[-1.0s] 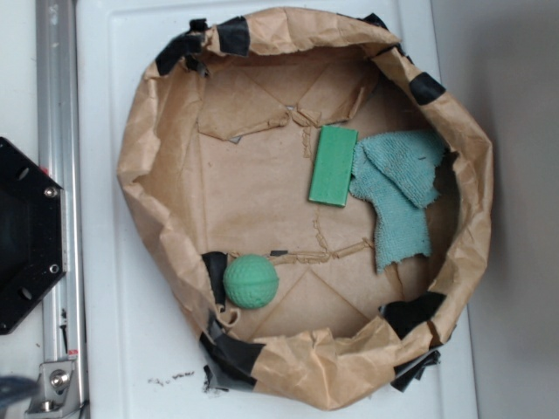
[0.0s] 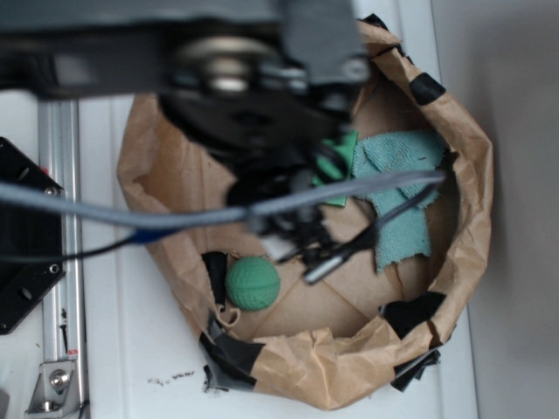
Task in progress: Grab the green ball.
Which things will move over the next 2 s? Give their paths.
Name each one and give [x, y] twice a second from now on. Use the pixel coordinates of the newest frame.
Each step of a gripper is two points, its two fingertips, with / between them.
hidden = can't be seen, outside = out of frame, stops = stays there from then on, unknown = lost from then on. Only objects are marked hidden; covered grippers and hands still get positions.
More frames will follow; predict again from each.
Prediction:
green ball: [252, 283] [251, 285] [242, 295] [232, 287] hidden
black robot gripper: [238, 194]/[273, 243] [237, 226]/[280, 280] [227, 272]/[255, 316] [210, 257]/[240, 303] [201, 234]/[233, 282]

